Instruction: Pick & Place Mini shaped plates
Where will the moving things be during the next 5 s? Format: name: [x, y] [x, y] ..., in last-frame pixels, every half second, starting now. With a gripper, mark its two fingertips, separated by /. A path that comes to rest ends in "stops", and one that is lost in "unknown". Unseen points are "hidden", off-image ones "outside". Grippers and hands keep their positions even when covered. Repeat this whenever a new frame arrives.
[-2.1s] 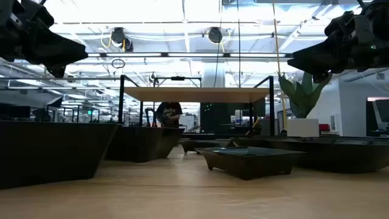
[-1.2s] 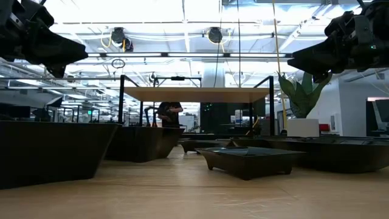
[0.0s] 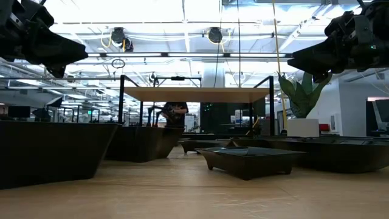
black oval mini plate: [269, 143] [269, 143] [269, 143] [269, 143] [269, 143] [269, 143] [269, 143] [262, 127] [245, 86] [232, 56] [231, 65]
robot's right gripper: [297, 62]/[293, 68] [296, 63]/[293, 68] [293, 59]/[292, 67] [287, 23]/[284, 41] [287, 106]/[289, 109] [284, 132]/[288, 132] [282, 135]/[284, 135] [282, 134]/[282, 134] [266, 100]/[266, 100] [239, 41]/[239, 41] [249, 66]/[249, 66]

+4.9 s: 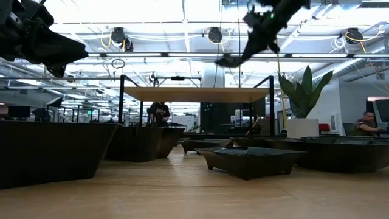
black oval mini plate: [230, 61] [238, 82] [239, 86] stops
black oval mini plate: [322, 144] [322, 144] [322, 144] [322, 144] [322, 144] [322, 144] [322, 144] [322, 144] [322, 144] [295, 96] [251, 46]
robot's right gripper: [245, 56]/[245, 56] [251, 72]/[251, 72] [252, 73]/[255, 73] [254, 42]/[258, 45] [298, 53]/[295, 57] [330, 117]/[325, 118] [336, 133]/[330, 132] [332, 134]/[329, 133] [330, 132]/[329, 132] [286, 74]/[286, 74] [245, 20]/[245, 20]

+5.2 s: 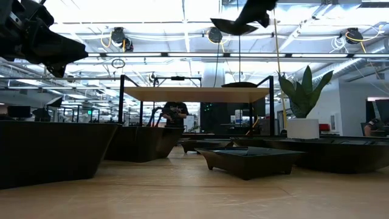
black oval mini plate: [234, 27] [238, 59] [243, 71] [243, 81] [242, 85] stops
robot's right gripper: [235, 19]/[235, 19] [243, 50]/[243, 50] [245, 66]/[245, 66] [245, 73]/[245, 73] [242, 50]/[244, 53] outside [308, 56]/[298, 61] [325, 116]/[310, 117] [333, 128]/[321, 131] [335, 131]/[326, 132] [330, 133]/[326, 133]

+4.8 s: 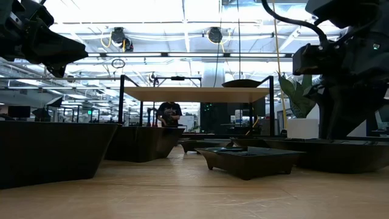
black oval mini plate: [346, 148] [346, 148] [345, 139] [296, 88] [247, 37] [238, 46] [240, 70] [241, 81] stops
robot's right gripper: [331, 133]/[325, 133] [328, 133]/[328, 133] [322, 117]/[322, 117] [280, 38]/[280, 38] [241, 15]/[241, 15] [242, 53]/[242, 53] [244, 65]/[244, 65] [243, 71]/[243, 72] [238, 42]/[239, 46] outside outside

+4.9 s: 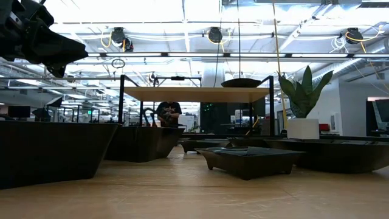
black oval mini plate: [336, 155] [336, 155] [336, 155] [343, 146] [348, 142] [348, 146] [349, 150] [343, 135] [335, 115] [315, 81] [256, 21]
robot's right gripper: outside [323, 89]/[316, 94] [321, 125]/[315, 130] [334, 140]/[329, 142] [343, 144]/[338, 142] [321, 110]/[315, 112] [330, 133]/[323, 134] [333, 136]/[328, 137] [329, 133]/[329, 133] [301, 60]/[301, 60] [250, 15]/[250, 15]

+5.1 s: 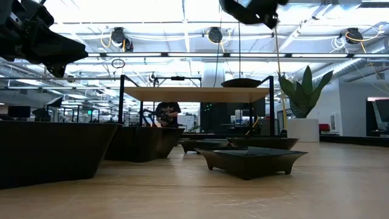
black oval mini plate: [244, 10] [235, 48] [237, 62] [240, 76] [241, 82] stops
black oval mini plate: [263, 145] [263, 145] [263, 145] [263, 145] [263, 145] [263, 145] [263, 145] [263, 145] [263, 145] [262, 135] [253, 100]
robot's right gripper: [242, 6]/[242, 6] [239, 42]/[239, 42] [246, 64]/[246, 64] [245, 70]/[246, 71] [239, 47]/[241, 51] [228, 32]/[224, 40] [249, 102]/[244, 104] [260, 135]/[254, 134] [262, 138]/[257, 137] [261, 136]/[261, 136] [241, 60]/[241, 60]

